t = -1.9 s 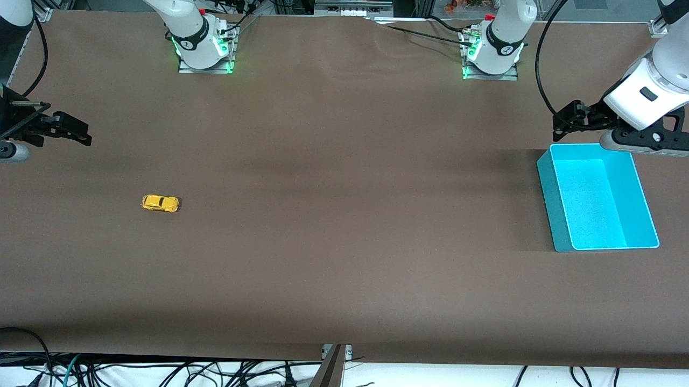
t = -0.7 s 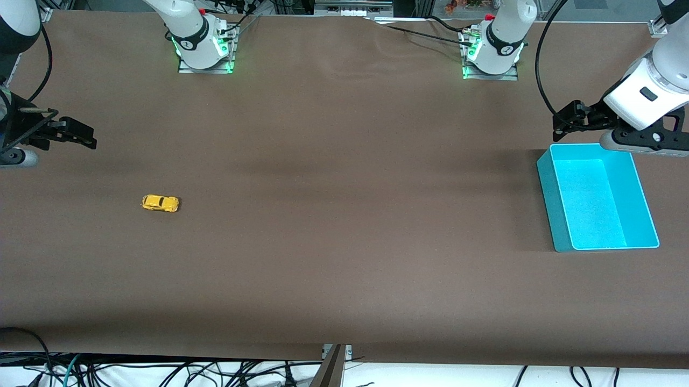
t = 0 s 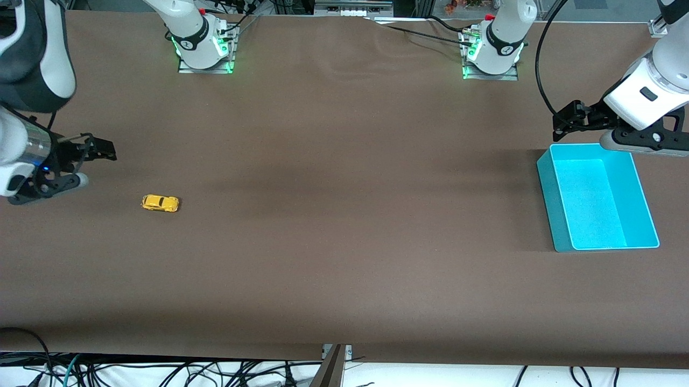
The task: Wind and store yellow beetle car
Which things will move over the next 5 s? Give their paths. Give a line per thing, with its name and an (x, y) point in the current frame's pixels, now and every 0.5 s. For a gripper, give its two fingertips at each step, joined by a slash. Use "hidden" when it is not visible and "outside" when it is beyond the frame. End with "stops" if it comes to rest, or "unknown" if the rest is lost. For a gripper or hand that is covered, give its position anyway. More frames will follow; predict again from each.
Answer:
yellow toy beetle car: (160, 203) (160, 203) (160, 203) (160, 203) (160, 203) (160, 203) (161, 203) (162, 204) (159, 204) (148, 203) (137, 201)
robot's right gripper: (76, 169)/(113, 157) (107, 193)/(132, 170) (132, 201)/(150, 175) (141, 209)/(153, 182) (140, 213)/(150, 187) (146, 214)/(154, 189) (151, 211)/(155, 195) (152, 209)/(156, 198) (150, 209)/(153, 197) (137, 207)/(141, 196) (127, 206)/(131, 195)

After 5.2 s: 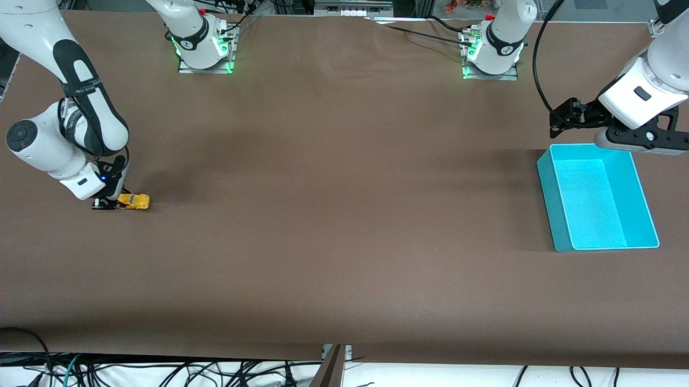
yellow toy beetle car: (132, 201) (124, 200) (115, 199) (160, 204) (246, 213) (385, 228) (459, 235) (499, 239) (505, 240) (511, 241) (511, 241)
robot's left gripper: (553, 134)/(598, 139) (553, 134)/(598, 139) (553, 134)/(598, 139) (553, 134)/(598, 139) (553, 134)/(598, 139) (554, 134)/(598, 139) (552, 135)/(596, 140) (548, 144)/(590, 148) (553, 162)/(588, 175) (547, 194)/(569, 219) (522, 223)/(531, 252)
robot's right gripper: (123, 205)/(126, 194) (113, 204)/(117, 193) (103, 204)/(106, 193) (100, 221)/(106, 194) (94, 231)/(103, 203) (85, 235)/(105, 207) (87, 220)/(117, 200) (93, 198)/(129, 187) (72, 177)/(113, 166) (47, 161)/(94, 150) (51, 151)/(95, 149)

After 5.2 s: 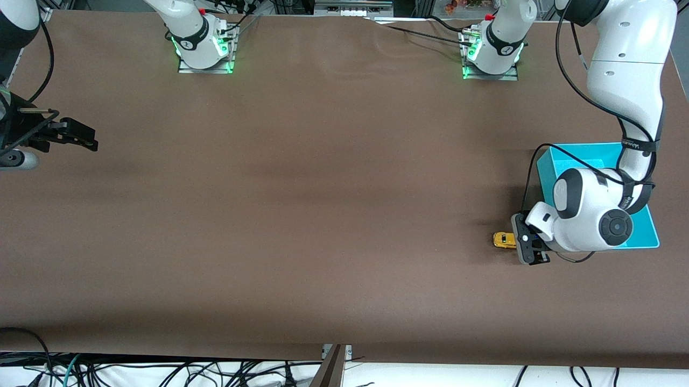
yellow toy beetle car: (511, 241) (511, 240) (514, 239) (531, 230) (569, 206) (595, 195) (588, 200) (583, 197) stops
robot's left gripper: (516, 224)/(522, 253) (509, 224)/(513, 252) (511, 233)/(512, 247) (533, 224)/(535, 239) (569, 192)/(571, 208) (601, 184)/(604, 198) (587, 191)/(590, 205) (583, 189)/(587, 206) (593, 183)/(601, 211) (596, 177)/(607, 208) (591, 174)/(612, 204)

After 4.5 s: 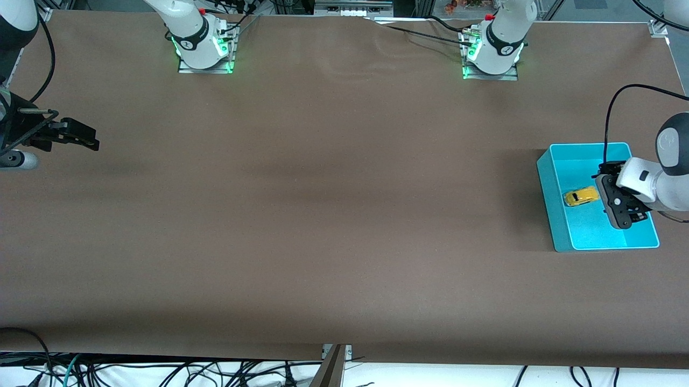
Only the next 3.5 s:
robot's left gripper: (595, 177)/(607, 208) (590, 173)/(612, 203) (566, 158)/(599, 180) (576, 122)/(618, 138) (567, 121)/(609, 133) (580, 115)/(623, 124) (574, 116)/(617, 121) (581, 117)/(623, 121)

